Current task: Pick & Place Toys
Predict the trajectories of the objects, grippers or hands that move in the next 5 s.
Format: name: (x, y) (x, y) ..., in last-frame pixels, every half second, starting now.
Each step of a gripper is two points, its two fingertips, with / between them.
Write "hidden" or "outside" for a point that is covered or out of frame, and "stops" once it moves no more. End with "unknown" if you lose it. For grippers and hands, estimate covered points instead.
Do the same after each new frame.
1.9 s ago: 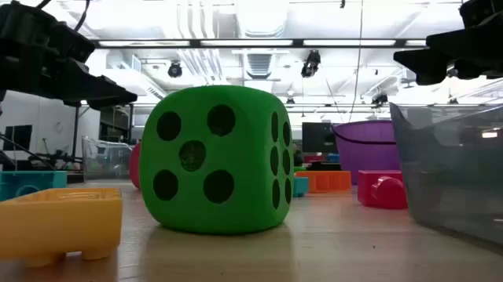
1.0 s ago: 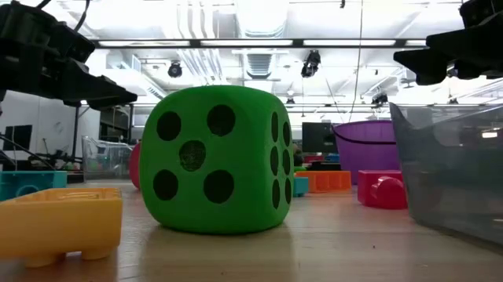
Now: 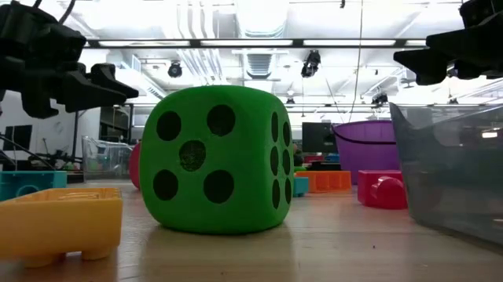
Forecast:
orange toy block: (323, 181) (323, 181) (323, 181) (323, 181) (323, 181) (323, 181) (323, 181) (323, 173) (323, 164) (304, 146) (256, 116)
robot's left gripper: (138, 95)/(125, 101) (138, 93)/(125, 98) (138, 94)/(128, 87) (140, 88)/(131, 78) (143, 81)/(132, 69) (145, 85)/(133, 68) (143, 83)/(130, 68) (141, 91)/(130, 78) (140, 90)/(132, 79) (142, 84)/(135, 66) (163, 81)/(159, 58)
robot's right gripper: (428, 50)/(397, 64) (428, 48)/(397, 63) (430, 15)/(398, 43) (410, 33)/(390, 58) (375, 81)/(370, 93) (350, 138)/(340, 130) (335, 166)/(322, 160) (346, 205)/(331, 194) (339, 191)/(334, 187) (305, 138)/(303, 136) (262, 100)/(266, 95)

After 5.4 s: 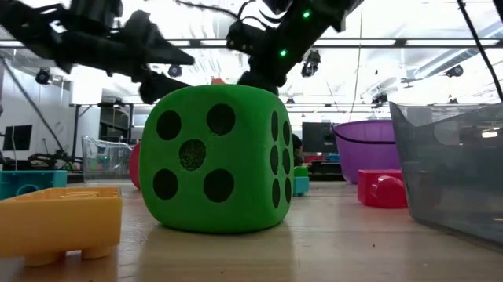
orange toy block: (218, 92) (216, 89) (214, 85) (213, 85) (211, 87) (193, 94) (170, 104) (148, 113) (141, 133) hidden hidden
robot's left gripper: (196, 90)/(197, 64) (210, 103)/(216, 82) (212, 101)/(217, 81) (213, 96)/(215, 88) (211, 99)/(213, 93) (195, 91)/(196, 86) (159, 99)/(160, 97) (140, 115)/(146, 116) (134, 139)/(141, 142) (134, 134)/(150, 139) (156, 118)/(154, 106)
robot's right gripper: (240, 114)/(244, 106) (238, 108)/(242, 100) (232, 101)/(237, 94) (229, 106)/(234, 98) (227, 121)/(241, 101) (224, 133)/(235, 120) (225, 54)/(228, 61) (286, 23)/(280, 35) (286, 32)/(280, 42) stops

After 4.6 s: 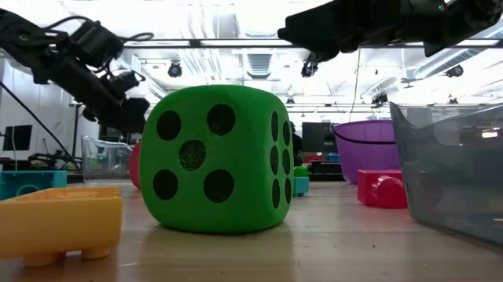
teal toy block: (30, 186) (30, 186) (30, 186) (30, 186) (28, 186) (26, 186) (41, 179) (77, 125) (146, 82) hidden hidden
robot's left gripper: (138, 131)/(153, 133) (154, 117)/(148, 103) (105, 97)/(56, 71) (91, 133)/(26, 115) (71, 192)/outside (78, 195)/outside (55, 200)/(33, 206) (87, 143)/(65, 141) (163, 87)/(160, 82) (165, 120)/(169, 119) (150, 138)/(160, 135)
robot's right gripper: (285, 32)/(280, 43) (286, 36)/(280, 46) (287, 42)/(281, 52) (287, 42)/(281, 52) (288, 45)/(282, 55) stops

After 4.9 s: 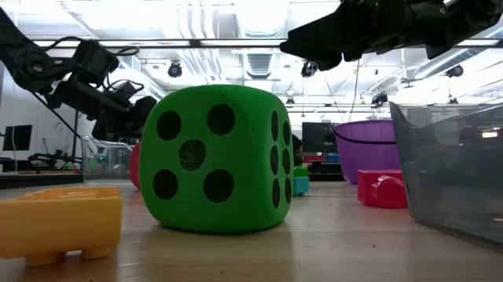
yellow toy block: (57, 225) (57, 225) (57, 225) (57, 225) (57, 225) (57, 225) (57, 225) (57, 225) (64, 224) (72, 223) (96, 204)
green foam die: (217, 159) (217, 159) (217, 159) (217, 159) (217, 159) (219, 159) (223, 159) (228, 158) (234, 159) (241, 159) (242, 159)
robot's left gripper: (152, 137)/(158, 135) (149, 141)/(166, 134) (178, 129)/(185, 114) (166, 120)/(141, 96) (111, 100)/(39, 73) (111, 160)/outside (127, 148)/outside (151, 138)/outside (160, 188)/outside (152, 202)/(37, 237) (121, 214)/(58, 232)
robot's right gripper: (288, 46)/(282, 56) (288, 46)/(282, 56) (288, 47)/(282, 57) (289, 51)/(283, 60) (289, 51)/(283, 60) (290, 53)/(283, 62) stops

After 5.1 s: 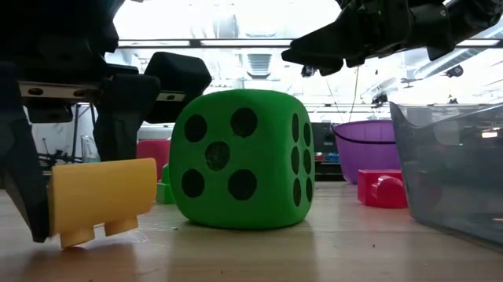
yellow toy block: (102, 200) (107, 197) (139, 120) (164, 70) (157, 113) (150, 137) (143, 150) (136, 163) (130, 174) stops
robot's left gripper: (122, 215)/(60, 233) (109, 217)/(55, 233) (124, 82)/(88, 77) (166, 88)/(168, 87) (149, 125)/(156, 123) (146, 146)/(157, 141) (163, 134)/(175, 125) (183, 117)/(169, 111) (167, 153)/(143, 164) (182, 174)/(158, 193) (179, 180)/(159, 191)

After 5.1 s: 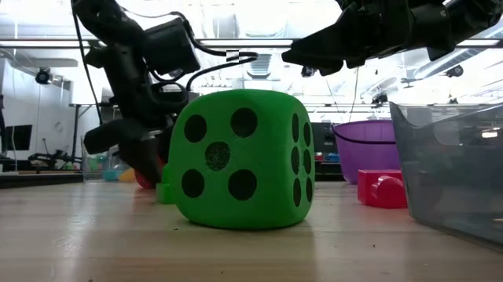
small red toy block: hidden hidden hidden hidden (188, 103) (164, 120) hidden hidden hidden hidden hidden
robot's left gripper: (178, 180)/(161, 190) (173, 183)/(166, 188) (177, 169)/(169, 173) (203, 139)/(197, 140) (193, 105)/(193, 104) (161, 120)/(167, 120) (151, 131)/(165, 130) (183, 97)/(187, 84) (185, 83)/(176, 68) (168, 106)/(149, 91) (150, 108)/(121, 93)
robot's right gripper: (291, 58)/(284, 66) (291, 58)/(284, 66) (292, 60)/(285, 68) (292, 62)/(285, 70) (292, 62)/(285, 70) (292, 61)/(285, 69) (292, 61)/(285, 69) (290, 68)/(283, 75) (279, 151)/(277, 148) (306, 161)/(291, 158) (308, 187)/(286, 178)

